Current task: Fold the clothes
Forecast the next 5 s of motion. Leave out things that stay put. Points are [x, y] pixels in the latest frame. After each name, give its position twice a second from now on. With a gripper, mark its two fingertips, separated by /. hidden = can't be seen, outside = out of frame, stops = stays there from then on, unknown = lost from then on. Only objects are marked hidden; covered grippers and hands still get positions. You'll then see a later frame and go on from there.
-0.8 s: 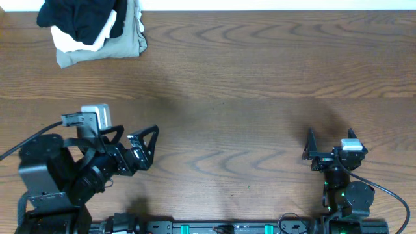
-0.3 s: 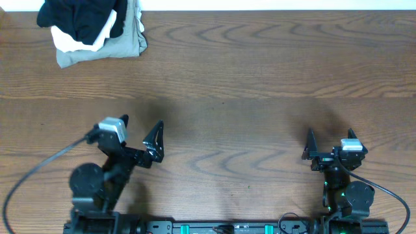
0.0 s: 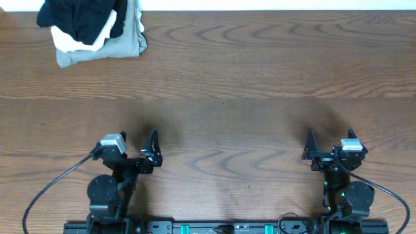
robot's left gripper: [126, 134]/[155, 132] [115, 139]/[144, 132] [113, 137]/[145, 133] stops

